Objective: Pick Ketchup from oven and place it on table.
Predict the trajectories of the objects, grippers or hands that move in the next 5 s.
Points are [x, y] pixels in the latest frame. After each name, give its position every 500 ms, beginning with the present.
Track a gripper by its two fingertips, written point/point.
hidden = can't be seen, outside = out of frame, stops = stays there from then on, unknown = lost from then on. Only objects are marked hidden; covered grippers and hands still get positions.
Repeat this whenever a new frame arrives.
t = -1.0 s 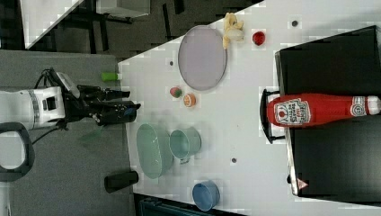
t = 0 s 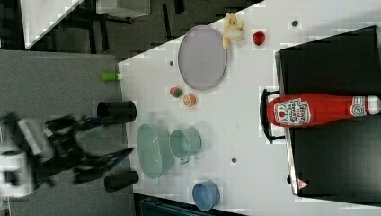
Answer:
red plush ketchup bottle: [320, 110] [320, 110] [320, 110] [320, 108] [319, 109] [315, 109] [253, 94] [190, 79] [169, 83] [193, 108] [213, 114]
black two-finger robot gripper: [111, 118]/[133, 149] [216, 103]/[229, 143] [283, 94]/[293, 130] [290, 94]/[299, 123] [289, 98]/[297, 119] [286, 101]/[292, 115] [234, 95]/[240, 105] [183, 88]/[189, 95] [167, 95]/[173, 99] [191, 116]/[196, 119] [208, 122]/[213, 125]

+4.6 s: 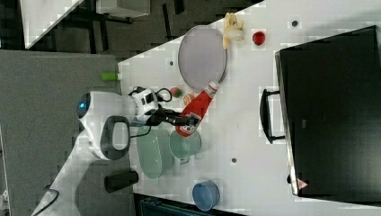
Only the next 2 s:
red plush ketchup bottle: [196, 111] [215, 114] [234, 118] [238, 119] [237, 120]
black two-finger robot gripper: [193, 118]/[199, 122] [210, 122]/[215, 126] [226, 126]/[232, 130] [187, 119]/[197, 132] [130, 108]/[145, 132]

